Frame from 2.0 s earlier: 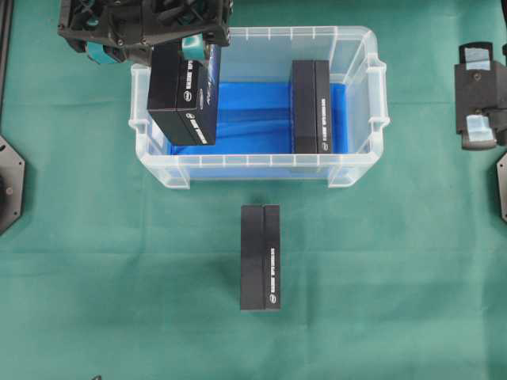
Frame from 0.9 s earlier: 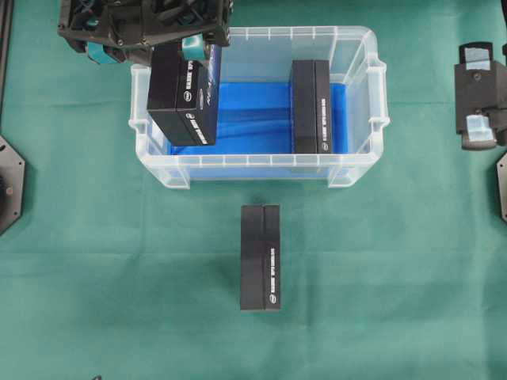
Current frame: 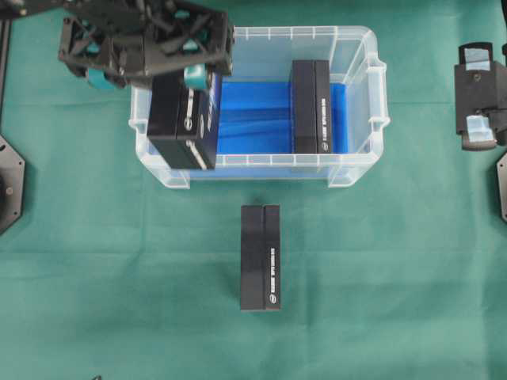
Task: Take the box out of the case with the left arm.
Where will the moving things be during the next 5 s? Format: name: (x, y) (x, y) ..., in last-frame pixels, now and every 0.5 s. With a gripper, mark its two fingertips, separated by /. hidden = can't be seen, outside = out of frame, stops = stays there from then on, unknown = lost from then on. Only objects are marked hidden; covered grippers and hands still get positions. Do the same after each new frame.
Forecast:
black RealSense box: (186, 100) (180, 173) (176, 205) (172, 226) (159, 241) (168, 247) (178, 243) stops
robot's left gripper: (159, 73)/(203, 73) (153, 144)/(198, 145) (141, 214)/(188, 214) (142, 213)/(188, 213) (133, 229)/(177, 232) (146, 240)/(184, 240) (161, 238)/(195, 239) (161, 241)/(194, 242) (153, 240)/(206, 244) (157, 237)/(213, 243) (138, 208)/(201, 215)

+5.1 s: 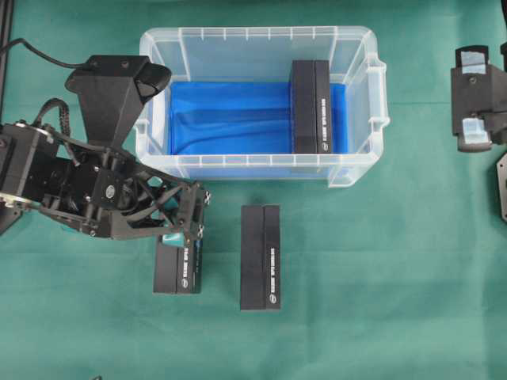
robot's left gripper: (138, 207)/(201, 215) (95, 211)/(156, 222) (59, 205)/(118, 216) (54, 130)/(112, 135) (48, 81)/(105, 86) (47, 80)/(104, 85) (47, 81)/(105, 86) (53, 88)/(111, 88) (148, 76)/(208, 79) (264, 67)/(324, 77) (302, 85)/(360, 97)

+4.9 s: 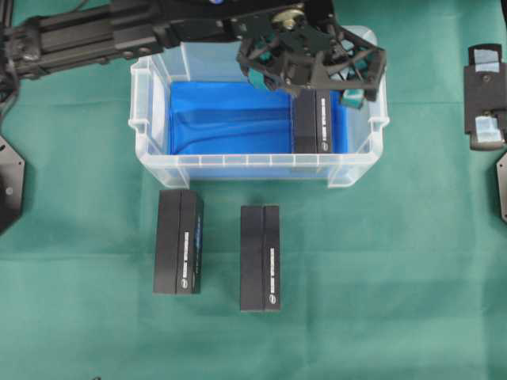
robot's left gripper: (297, 80)/(355, 92) (296, 85)/(354, 98) (296, 85)/(354, 98) (298, 84)/(359, 97) (299, 85)/(360, 96) (296, 85)/(356, 95) (293, 89)/(352, 98) (289, 96)/(344, 103) (282, 103)/(335, 111) (287, 106)/(333, 111) (301, 107)/(336, 109)

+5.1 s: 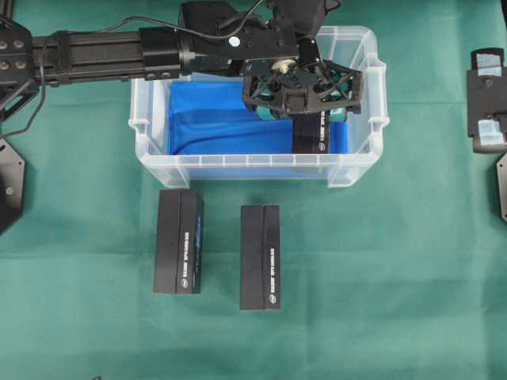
black RealSense box: (312, 110) (319, 100) (326, 91) (326, 86) (325, 83) (325, 81) (325, 81) (326, 86) (321, 154) (312, 269) (312, 271)
robot's left gripper: (301, 107)/(336, 109) (305, 101)/(341, 102) (313, 70)/(355, 70) (310, 53)/(355, 53) (309, 53)/(354, 52) (309, 53)/(355, 53) (309, 52)/(354, 52) (309, 53)/(354, 52) (309, 116)/(355, 118) (295, 250)/(345, 254) (291, 262)/(340, 264)

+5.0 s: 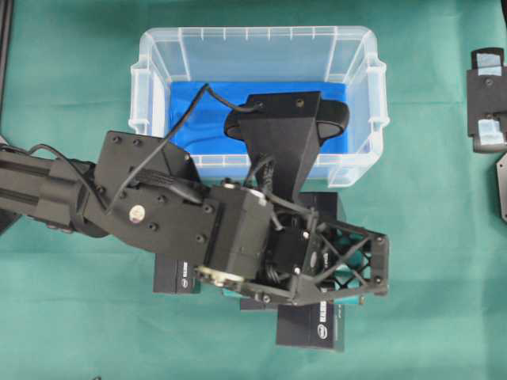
black RealSense box: (312, 271) (303, 266) (300, 259) (302, 255) (302, 254) (304, 256) stops
robot's left gripper: (291, 262)/(340, 264) (290, 257)/(340, 259) (281, 252)/(325, 255) (292, 246)/(329, 248) (293, 248)/(329, 250) (283, 245)/(332, 249) (279, 247)/(332, 250) (283, 245)/(338, 247) (289, 235)/(351, 239) (247, 232)/(308, 237) (127, 225)/(187, 230)
robot's right gripper: (497, 128)/(497, 125) (497, 128)/(497, 125) (497, 128)/(497, 125) (498, 128)/(498, 125) (498, 129)/(499, 127) (501, 130)/(501, 127) (502, 129)/(502, 127) (502, 130)/(502, 127) (503, 129)/(503, 127) (504, 129)/(504, 126) outside

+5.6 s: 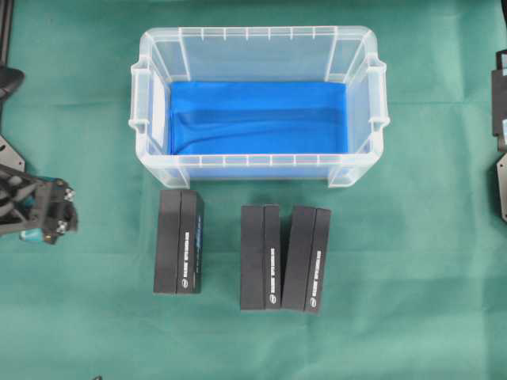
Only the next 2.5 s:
robot's left gripper: (26, 211)/(80, 215) (17, 203)/(71, 206) (13, 139)/(66, 139) (10, 86)/(64, 84) stops

